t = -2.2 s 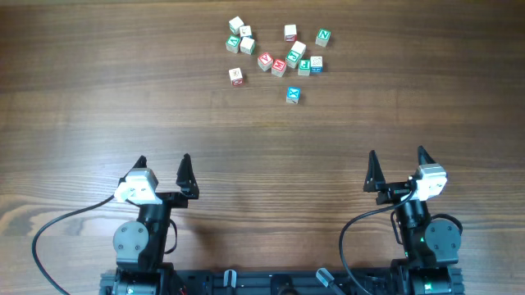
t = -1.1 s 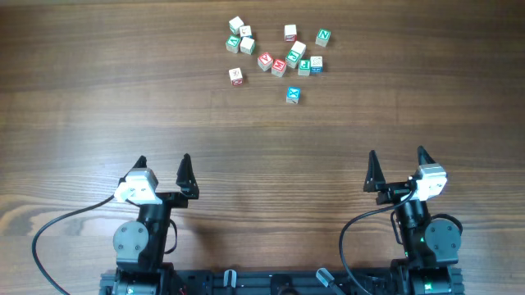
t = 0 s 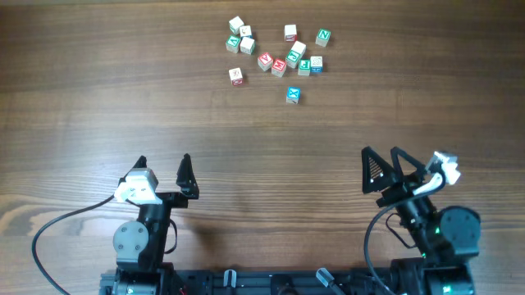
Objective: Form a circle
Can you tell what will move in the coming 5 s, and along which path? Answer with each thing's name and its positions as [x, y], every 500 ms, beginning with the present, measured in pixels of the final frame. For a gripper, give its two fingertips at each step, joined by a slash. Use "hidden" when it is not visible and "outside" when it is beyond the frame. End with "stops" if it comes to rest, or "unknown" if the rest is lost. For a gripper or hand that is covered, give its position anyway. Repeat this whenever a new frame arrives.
robot's right gripper: [372, 145]/[397, 146] [361, 110]/[389, 120] [368, 76]/[403, 81] [301, 68]/[337, 67] [268, 89]/[298, 91] [282, 93]/[293, 95] [330, 91]/[339, 95] [387, 106]/[394, 112] [382, 122]/[391, 129] [380, 118]/[409, 127] [392, 124]/[420, 139]

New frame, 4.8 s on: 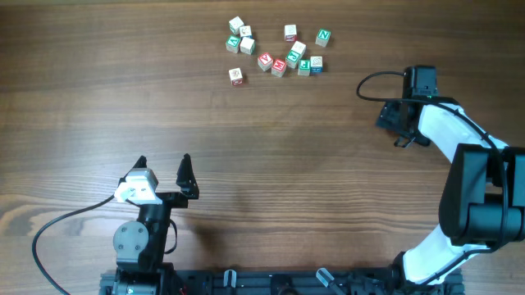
robot's right gripper: [386, 123]/[414, 135] [392, 128]/[420, 143] [391, 135]/[420, 148] [380, 133]/[407, 149] [392, 131]/[418, 151] [399, 137]/[424, 157] [381, 134]/[412, 155] [401, 119]/[436, 145] [415, 130]/[451, 156] [406, 161]/[443, 187] [413, 168]/[447, 191]

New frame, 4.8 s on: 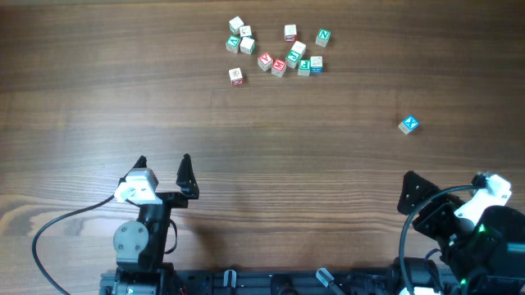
white picture block with dark red side: [236, 77] [236, 77] [236, 77] [236, 77] [236, 77] [236, 77] [236, 77] hidden hidden [326, 108] [354, 121]
robot's left gripper: [145, 157]/[186, 155] [145, 157]/[186, 155] [164, 155]/[203, 156] [170, 116]/[208, 113] [172, 109]/[210, 105] [204, 84]/[238, 76] [214, 80]/[247, 73] [232, 78]/[244, 76] [236, 83]/[244, 82] [310, 97]/[319, 100] [358, 121]/[367, 127]
robot's right gripper: [415, 167]/[451, 189] [415, 167]/[447, 192] [416, 166]/[448, 192] [413, 174]/[444, 203] [411, 176]/[434, 211] stops

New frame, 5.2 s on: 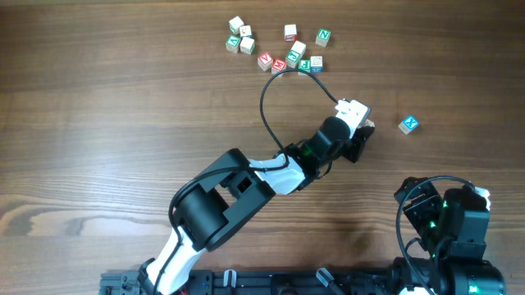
white picture block with dark red side: [367, 127] [382, 126] stops
red M letter block: [279, 68] [279, 68] [279, 68] hidden hidden [282, 69] hidden [282, 68] hidden hidden [287, 75]
red A letter block: [265, 61] [265, 61] [265, 61] hidden hidden hidden hidden [246, 57] stops
robot's left gripper: [363, 123]/[372, 129] [379, 122]/[388, 128] [375, 115]/[395, 125] [320, 61]/[358, 68] [274, 62]/[306, 67] [237, 53]/[271, 53] [258, 57]/[293, 61] [273, 68]/[289, 73] [272, 63]/[284, 67] [260, 72]/[292, 82] [272, 78]/[279, 80]

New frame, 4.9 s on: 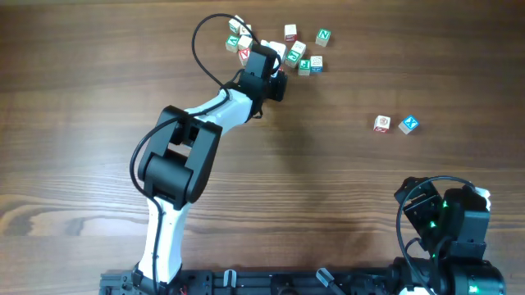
red M letter block: [279, 70] [318, 97] [359, 123] [384, 137] hidden hidden hidden [385, 138] [384, 140] [383, 141] [384, 144]
robot's left gripper: [273, 76]/[281, 79] [298, 99]/[305, 102] [356, 124]/[364, 129] [378, 137]/[391, 147] [378, 131]/[397, 147] [363, 134]/[386, 151] [379, 143]/[388, 151] [384, 131]/[396, 141] [378, 126]/[400, 145] [381, 132]/[395, 144] [362, 119]/[392, 142]

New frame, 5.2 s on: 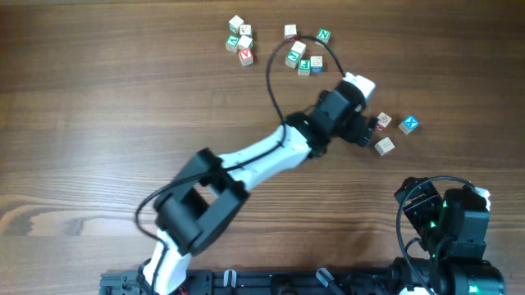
robot's left gripper: [339, 101]/[373, 120] [190, 98]/[236, 96] [132, 153]/[184, 142] [132, 174]/[181, 162] stops
robot's right gripper: [411, 177]/[433, 211] [411, 177]/[433, 211] [413, 176]/[431, 212] [418, 175]/[421, 215] [393, 145]/[414, 175] [357, 134]/[378, 160] [371, 130]/[388, 152] [370, 132]/[385, 150] [374, 136]/[387, 152] [376, 141]/[385, 153] [388, 145]/[393, 154]

